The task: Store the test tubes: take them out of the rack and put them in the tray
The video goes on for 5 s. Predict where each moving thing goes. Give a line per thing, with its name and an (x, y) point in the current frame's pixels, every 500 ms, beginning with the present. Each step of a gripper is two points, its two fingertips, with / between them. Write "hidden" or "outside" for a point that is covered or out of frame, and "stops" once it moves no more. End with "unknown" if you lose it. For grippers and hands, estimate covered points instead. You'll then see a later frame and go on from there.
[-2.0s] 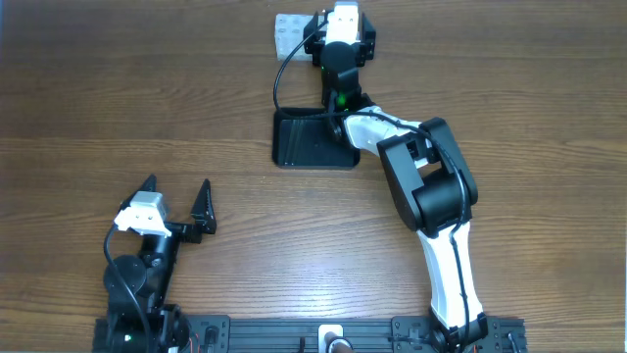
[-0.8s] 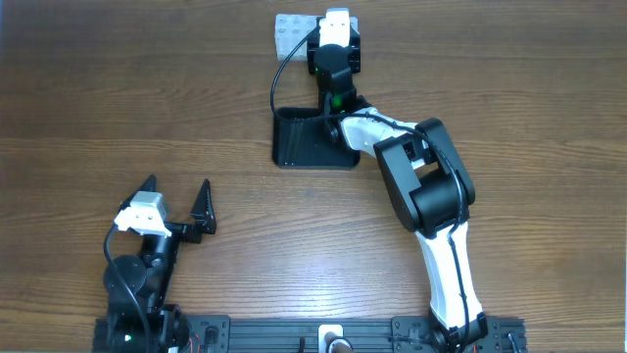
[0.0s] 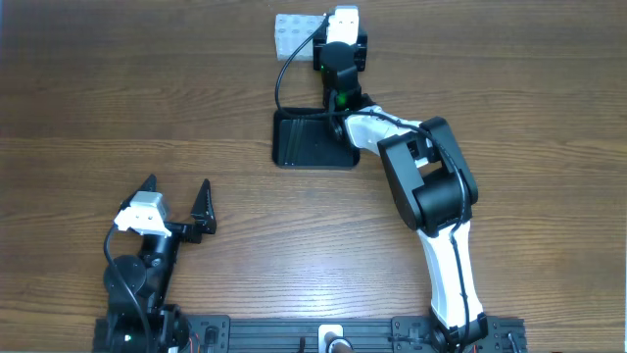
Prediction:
robot's right gripper: (328, 22)/(354, 22) (329, 19)/(352, 19) (332, 21)/(348, 21) (336, 21)/(344, 21) (337, 21)/(341, 21) (337, 16)/(339, 16) (330, 15)/(332, 15) (330, 7)/(333, 7) (332, 0)/(335, 0) outside (334, 14)/(337, 14)

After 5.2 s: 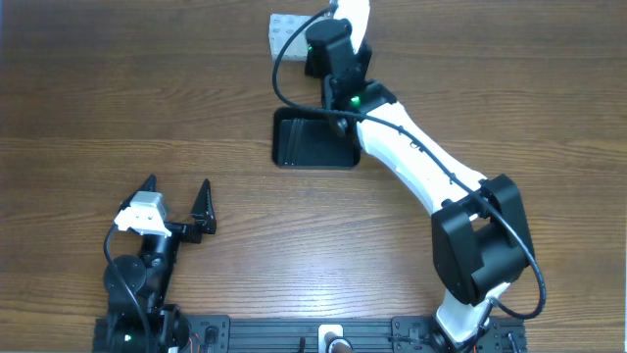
robot's right gripper: (332, 37)/(335, 38) (323, 73)/(326, 73) (318, 102)/(320, 102) (320, 112)/(322, 113) (312, 110)/(328, 115) (313, 113)/(329, 118) (314, 124)/(337, 130) (293, 94)/(329, 101) (298, 37)/(343, 35) (305, 42)/(345, 33) (315, 14)/(354, 9)

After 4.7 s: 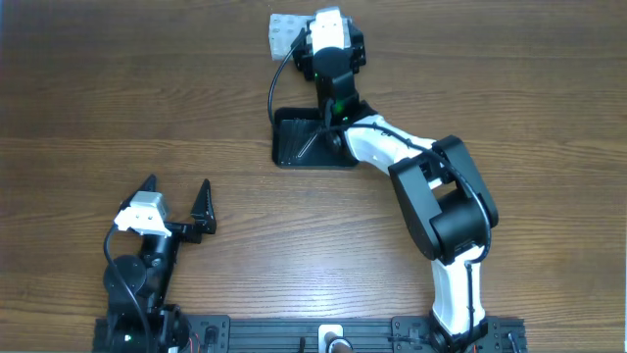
robot's right gripper: (307, 29)/(348, 22) (314, 12)/(350, 8) (315, 1)/outside (321, 1)/(355, 4) (320, 6)/(352, 9) (313, 11)/(345, 12) (313, 10)/(342, 11) (317, 9)/(337, 10) (321, 10)/(334, 10) (325, 10)/(331, 10) (326, 9)/(329, 9)

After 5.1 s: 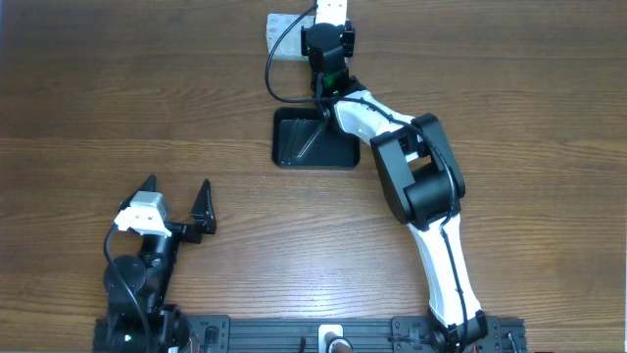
robot's right gripper: (327, 9)/(329, 9) (325, 11)/(328, 11) (322, 3)/(325, 3) outside (338, 12)/(340, 12) (341, 48)/(344, 49) (338, 105)/(341, 105) (347, 106)/(349, 107) (347, 108)/(349, 109) (331, 110)/(353, 115) (325, 110)/(354, 117)

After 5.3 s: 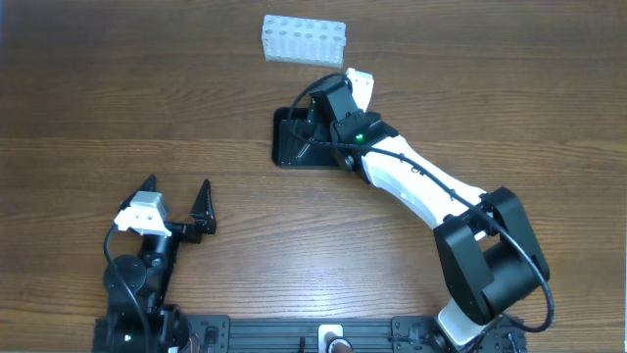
robot's right gripper: (317, 109)/(359, 119) (314, 123)/(357, 126) (315, 118)/(358, 121) (327, 49)/(378, 52) (395, 86)/(455, 78) (417, 157)/(476, 148) (430, 170)/(486, 168) (425, 180)/(478, 178) (431, 180)/(485, 179) stops

